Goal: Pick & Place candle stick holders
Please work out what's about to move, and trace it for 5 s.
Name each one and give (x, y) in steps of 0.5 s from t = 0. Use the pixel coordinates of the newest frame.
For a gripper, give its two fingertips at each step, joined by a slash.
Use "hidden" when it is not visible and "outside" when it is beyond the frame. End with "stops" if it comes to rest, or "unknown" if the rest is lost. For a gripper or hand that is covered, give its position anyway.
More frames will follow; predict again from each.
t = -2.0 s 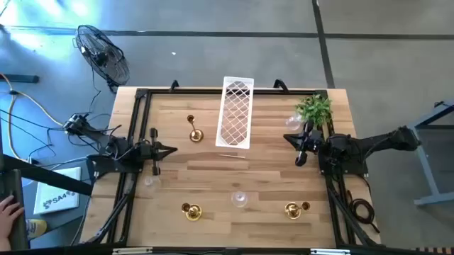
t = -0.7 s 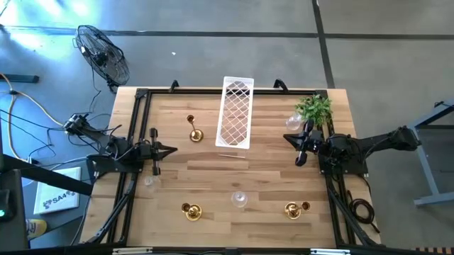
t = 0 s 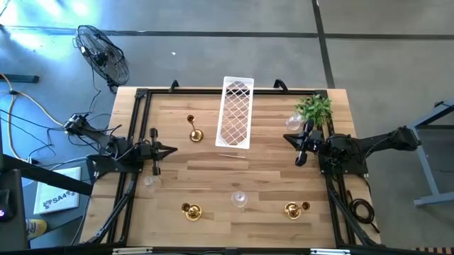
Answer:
robot's left gripper: (177, 150)/(177, 150) (177, 150)/(177, 150) (177, 150)/(177, 150) (177, 152)/(177, 152) (177, 150)/(177, 150) (176, 141)/(177, 146) (173, 133)/(176, 142) (173, 133)/(177, 143) (173, 132)/(178, 147) (164, 120)/(172, 132) (155, 111)/(165, 121)

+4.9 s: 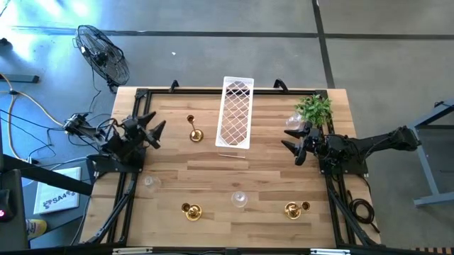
robot's left gripper: (157, 113)/(166, 122) (151, 106)/(159, 119) (151, 106)/(156, 123) (184, 139)/(184, 158) (162, 118)/(172, 130) (174, 122)/(181, 135) (180, 121)/(186, 133) (180, 120)/(186, 132) (188, 119)/(194, 131) (195, 118)/(200, 130) (196, 123)/(197, 125)

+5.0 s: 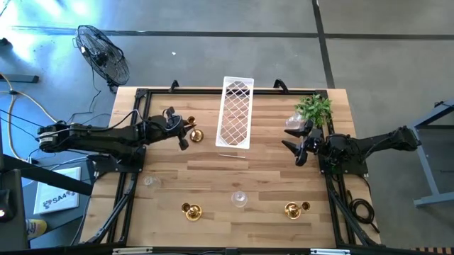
gold candlestick holder: (195, 130) (196, 130) (201, 129) (206, 126) (202, 118) (209, 131) (219, 143) (222, 148) stops
robot's left gripper: (196, 123)/(197, 125) (197, 123)/(197, 124) (199, 119)/(200, 120) (207, 122)/(207, 124) (201, 109)/(201, 110) (206, 123)/(206, 125) (218, 139)/(217, 141) (221, 144)/(221, 146) (221, 144)/(221, 146) (226, 144)/(226, 146) (227, 143)/(227, 145)
robot's right gripper: (281, 141)/(284, 131) (281, 143)/(283, 133) (282, 150)/(281, 140) (284, 151)/(283, 139) (273, 152)/(273, 140) (255, 150)/(255, 137) (233, 156)/(232, 143) (221, 156)/(222, 142) (221, 151)/(221, 141) stops

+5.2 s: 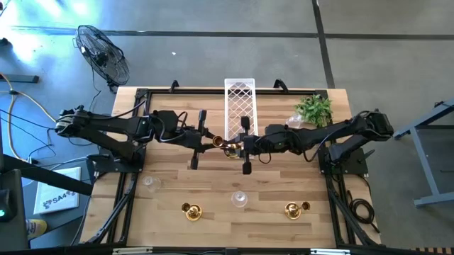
gold candlestick holder: (226, 147) (227, 147) (227, 146) (251, 126) (258, 101) (262, 74) (257, 70) (249, 72) (243, 74) stops
robot's left gripper: (227, 143)/(227, 145) (227, 139)/(226, 148) (228, 131)/(226, 149) (218, 125)/(219, 143) (213, 123)/(216, 140) stops
robot's right gripper: (221, 149)/(221, 146) (221, 147)/(221, 147) (223, 144)/(223, 143) (244, 127)/(244, 127) (279, 92)/(279, 92) (260, 67)/(260, 67) (243, 70)/(243, 70) (237, 72)/(238, 72) (240, 70)/(241, 70) stops

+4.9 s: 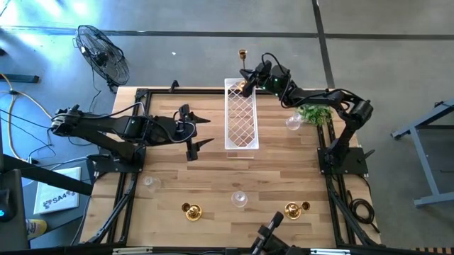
robot's left gripper: (211, 122)/(214, 138) (211, 122)/(214, 139) (211, 122)/(214, 139) (211, 122)/(214, 139) (211, 122)/(214, 139) (210, 123)/(213, 139) (210, 123)/(213, 140) (209, 123)/(212, 140) (212, 132)/(212, 149) (202, 139)/(199, 156) (183, 167)/(180, 182)
robot's right gripper: (241, 71)/(241, 70) (241, 72)/(241, 72) (240, 74)/(240, 74) (239, 73)/(239, 73) (239, 73)/(240, 73) (237, 77)/(238, 76) (236, 79)/(241, 74) (241, 80)/(246, 72) (258, 85)/(263, 76) (267, 120)/(264, 110) (271, 150)/(264, 140)

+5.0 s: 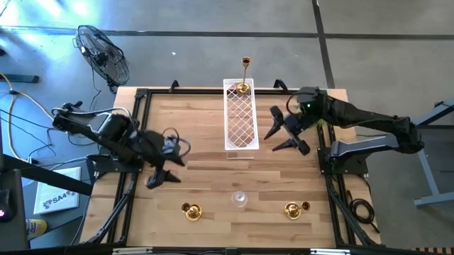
robot's left gripper: (183, 167)/(180, 182) (153, 159)/(162, 171) (144, 171)/(153, 182) (137, 174)/(151, 181) (144, 181)/(158, 186) (142, 182)/(156, 186) (139, 178)/(153, 184) (136, 176)/(150, 181) (140, 181)/(153, 186) stops
robot's right gripper: (271, 150)/(264, 140) (269, 159)/(262, 148) (270, 161)/(263, 150) (272, 168)/(264, 158) (272, 169)/(264, 159) (273, 169)/(265, 159) (273, 170)/(265, 160) (276, 177)/(267, 167) stops

